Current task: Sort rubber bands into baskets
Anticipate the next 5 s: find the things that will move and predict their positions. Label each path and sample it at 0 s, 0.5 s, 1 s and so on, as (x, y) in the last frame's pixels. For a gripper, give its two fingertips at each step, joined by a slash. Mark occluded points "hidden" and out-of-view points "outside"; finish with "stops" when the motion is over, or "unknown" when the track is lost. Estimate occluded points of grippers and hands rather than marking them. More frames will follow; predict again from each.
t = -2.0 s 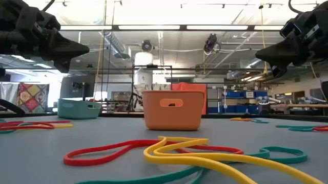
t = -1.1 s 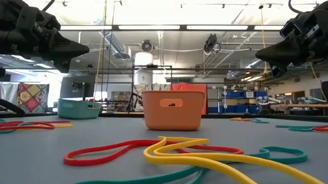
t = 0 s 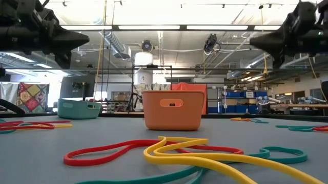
red rubber band: (52, 122) (52, 122) (52, 122) (52, 122) (52, 122) (64, 111) (72, 107) (78, 104) (84, 102) hidden hidden
robot's left gripper: (89, 40)/(88, 39) (91, 55)/(91, 53) (83, 96)/(85, 93) (64, 118)/(66, 119) (60, 127)/(60, 127) (79, 99)/(79, 99) (104, 73)/(104, 73) (87, 77)/(87, 77) (81, 84)/(81, 84) (81, 82)/(85, 84) (139, 88)/(142, 86)
robot's right gripper: (249, 43)/(249, 45) (244, 69)/(245, 71) (242, 88)/(243, 90) (240, 92)/(241, 94) (237, 92)/(238, 93) stops

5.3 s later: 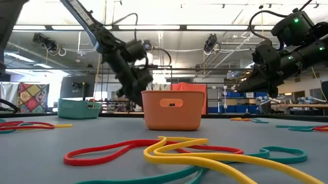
red rubber band: hidden hidden (146, 116) (121, 99) (98, 100) hidden hidden hidden hidden hidden hidden
red rubber band: (243, 120) (243, 120) (243, 120) (243, 120) (243, 120) (243, 120) (243, 120) (243, 120) (243, 120) (238, 114) (219, 83)
robot's left gripper: (145, 108)/(148, 108) (144, 120)/(147, 120) (142, 116)/(142, 116) (118, 87)/(118, 87) (81, 92)/(81, 92) (79, 99)/(80, 100) (109, 72)/(114, 68) (127, 44)/(131, 39) (127, 45)/(130, 39) (126, 51)/(129, 47) (154, 48)/(155, 44)
robot's right gripper: (236, 90)/(237, 91) (236, 90)/(237, 91) (236, 90)/(237, 91) (236, 90)/(237, 92) (237, 91)/(238, 93) (238, 94)/(239, 96) (247, 84)/(252, 86) (246, 109)/(251, 110) (241, 120)/(246, 121) (244, 120)/(245, 120) (210, 57)/(210, 57)

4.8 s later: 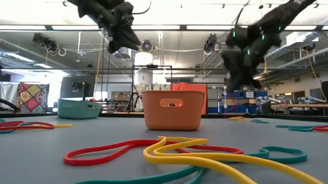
red rubber band: (232, 106) (204, 55) (201, 45) (195, 45) (181, 46) (152, 57) (114, 75) (89, 90) (83, 93) (83, 95) (91, 113)
robot's left gripper: (140, 49)/(141, 45) (175, 38)/(176, 33) (191, 33)/(191, 25) (196, 27)/(196, 23) (192, 26)/(192, 26) (151, 46)/(151, 46) (100, 67)/(101, 67) (83, 82)/(83, 82) (71, 97)/(74, 97) (78, 76)/(85, 75) (70, 68)/(75, 65)
robot's right gripper: (226, 91)/(226, 91) (198, 33)/(198, 33) (193, 15)/(193, 15) (192, 16)/(192, 16) (191, 14)/(191, 17) (196, 28)/(200, 37) (201, 31)/(204, 40) (206, 37)/(210, 45) (203, 48)/(208, 54) (183, 65)/(189, 71) (175, 58)/(182, 66)

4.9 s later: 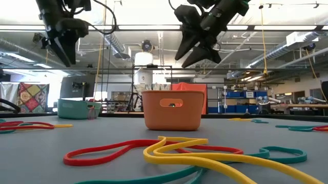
red rubber band: (91, 112) (91, 113) (91, 113) (91, 113) (92, 114) (95, 112) (97, 103) (90, 101) (90, 103) hidden hidden
robot's left gripper: (69, 67)/(74, 65) (79, 98)/(80, 99) (94, 104)/(91, 107) (91, 114)/(86, 117) (93, 117)/(92, 118) (92, 106)/(92, 107) (93, 88)/(93, 88) (82, 89)/(82, 89) (89, 95)/(93, 97) (92, 91)/(97, 93) (90, 55)/(93, 48)
robot's right gripper: (176, 59)/(182, 66) (175, 52)/(182, 61) (183, 55)/(190, 64) (185, 53)/(192, 62) (184, 54)/(192, 63) (184, 55)/(191, 62) (185, 55)/(190, 62) (185, 55)/(190, 62) (186, 52)/(192, 60) (188, 48)/(195, 56) (190, 48)/(195, 56)

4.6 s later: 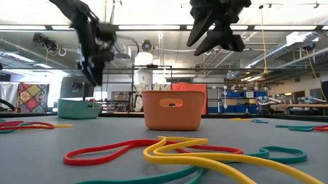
red rubber band: (25, 126) (25, 126) (25, 126) (25, 126) (24, 124) (25, 119) (32, 106) (80, 82) (80, 87) (78, 95) (78, 100)
teal rubber band: (10, 127) (10, 127) (10, 127) (10, 127) (10, 126) (11, 125) (17, 125) (20, 126) stops
robot's left gripper: (96, 86)/(100, 85) (85, 54)/(88, 47) (56, 94)/(59, 86) (32, 125)/(31, 123) (34, 125)/(33, 125) (37, 106)/(37, 106) (65, 78)/(65, 78) (83, 65)/(83, 65) (82, 67)/(82, 67) (81, 82)/(81, 82) (79, 89)/(81, 89)
robot's right gripper: (189, 47)/(196, 55) (192, 48)/(197, 56) (205, 45)/(208, 52) (218, 49)/(219, 55) (217, 50)/(218, 56) (215, 50)/(217, 56) (207, 53)/(210, 59) (198, 56)/(203, 61) (197, 56)/(202, 62) (197, 56)/(202, 62) (200, 54)/(205, 61)

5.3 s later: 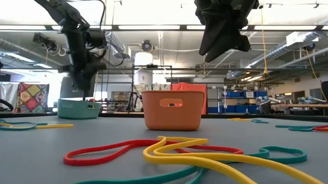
red rubber band: (146, 151) (146, 151) (146, 151) (146, 151) (146, 151) (148, 152) (127, 143) (106, 126) (95, 108) (83, 90) (78, 95)
yellow rubber band: (220, 160) (220, 160) (220, 160) (220, 160) (220, 160) (222, 160) (209, 157) (201, 156) (203, 157) (205, 158) (205, 158)
robot's left gripper: (86, 91)/(90, 91) (106, 61)/(107, 57) (121, 43)/(121, 34) (136, 81)/(136, 70) (146, 133)/(145, 130) (141, 146)/(140, 150) (130, 156)/(130, 156) (126, 57)/(126, 57) (103, 46)/(103, 46) (88, 70)/(88, 70) (76, 92)/(76, 92)
robot's right gripper: (202, 55)/(208, 61) (216, 47)/(217, 55) (229, 57)/(229, 61) (262, 63)/(260, 65) (281, 60)/(277, 63) (282, 60)/(277, 63) (275, 61)/(271, 63) (261, 61)/(259, 62) (249, 71)/(251, 73) (250, 73)/(255, 76) (253, 74)/(259, 77)

